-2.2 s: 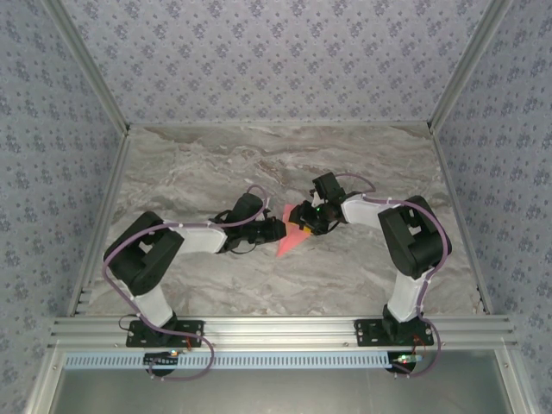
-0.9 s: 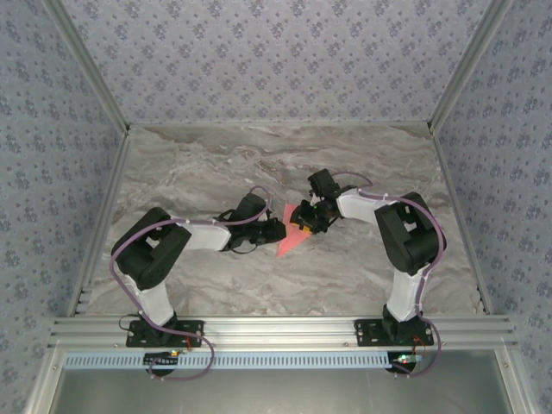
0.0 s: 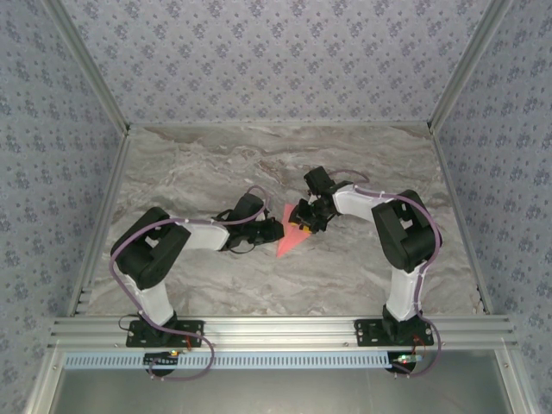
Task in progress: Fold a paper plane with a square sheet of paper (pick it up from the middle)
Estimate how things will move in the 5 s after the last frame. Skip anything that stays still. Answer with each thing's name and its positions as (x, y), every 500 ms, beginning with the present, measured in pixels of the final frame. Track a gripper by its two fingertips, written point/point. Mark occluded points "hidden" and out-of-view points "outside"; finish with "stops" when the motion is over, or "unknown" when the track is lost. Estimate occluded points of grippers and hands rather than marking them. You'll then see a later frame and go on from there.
robot's right gripper: (293, 225)/(302, 230) (294, 226)/(302, 230) (293, 225)/(302, 230) (293, 225)/(302, 230) (294, 225)/(302, 230) (294, 225)/(302, 230) (295, 227)/(303, 231) (296, 228)/(303, 232) (296, 228)/(303, 231) (293, 224)/(301, 228) (290, 218)/(290, 219)

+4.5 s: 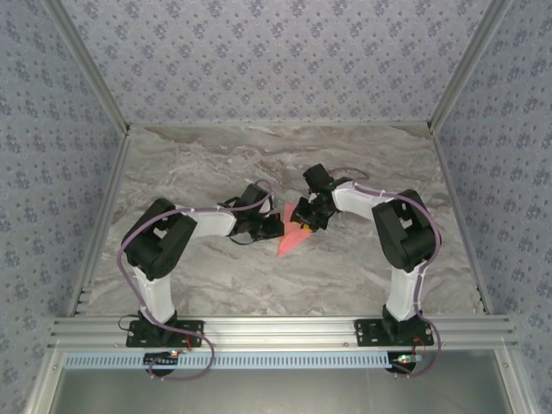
robot's left gripper: (283, 234)/(283, 234) (283, 234)/(283, 234) (283, 234)/(283, 234) (285, 221)/(285, 221) (288, 229)/(288, 229) (287, 238)/(287, 238) (282, 239)/(282, 239) stops
robot's right gripper: (294, 223)/(301, 227) (289, 219)/(289, 219) (291, 231)/(291, 231) (292, 231)/(292, 231) (291, 231)/(292, 231) (291, 229)/(291, 229) (291, 229)/(291, 229) (289, 227)/(291, 228) (288, 223)/(290, 224) (295, 218)/(296, 219) (295, 217)/(297, 218)

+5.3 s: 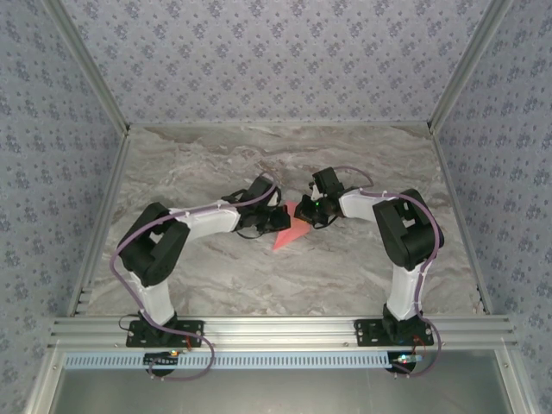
robot's left gripper: (288, 226)/(288, 226) (285, 231)/(285, 231) (284, 232)/(284, 232) (283, 233)/(283, 233) (283, 233)/(283, 233) (283, 233)/(283, 233) (283, 233)/(283, 233) (283, 233)/(283, 233) (283, 231)/(284, 231) (281, 237)/(286, 235) (282, 240)/(287, 238)
robot's right gripper: (295, 217)/(297, 218) (295, 217)/(297, 218) (289, 216)/(289, 216) (297, 215)/(298, 215) (307, 199)/(307, 199) (293, 218)/(293, 218) (317, 196)/(317, 196) (294, 217)/(294, 217) stops

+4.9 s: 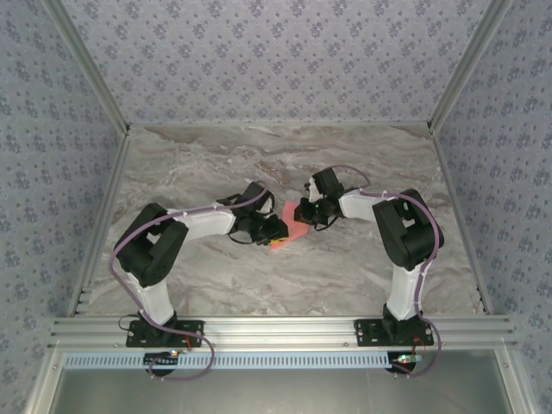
robot's left gripper: (282, 240)/(287, 237) (278, 244)/(283, 242) (277, 245)/(282, 243) (272, 250)/(277, 247) (267, 245)/(268, 245) stops
robot's right gripper: (295, 219)/(295, 220) (295, 220)/(295, 220) (295, 220)/(295, 220) (296, 220)/(296, 220) (296, 220)/(296, 220) (296, 220)/(296, 220) (294, 219)/(294, 219) (281, 234)/(281, 234) (278, 237)/(278, 237) (296, 213)/(297, 213) (279, 230)/(280, 230)

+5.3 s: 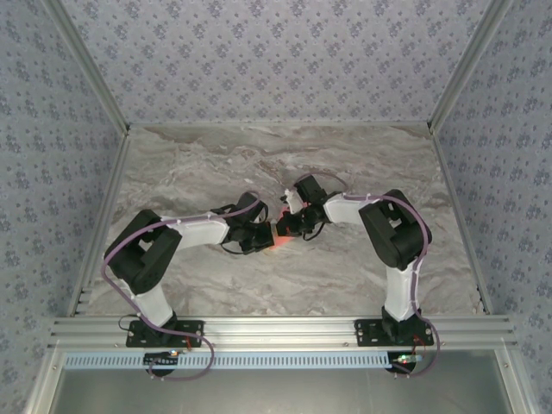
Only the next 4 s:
pink folded paper: (292, 222) (292, 222) (292, 221) (292, 221) (291, 221) (290, 222) (288, 222) (288, 200) (281, 181)
robot's left gripper: (270, 246)/(270, 246) (270, 246)/(270, 246) (271, 246)/(271, 246) (271, 232)/(282, 228) (236, 215)/(262, 205) (225, 221)/(251, 209) (225, 227)/(251, 214) (241, 220)/(263, 206) (263, 209)/(276, 190)
robot's right gripper: (276, 235)/(276, 235) (280, 234)/(280, 234) (303, 200)/(303, 200) (311, 192)/(318, 195) (296, 208)/(305, 215) (290, 209)/(299, 216) (282, 210)/(287, 214) (287, 194)/(287, 194) (278, 170)/(278, 170)

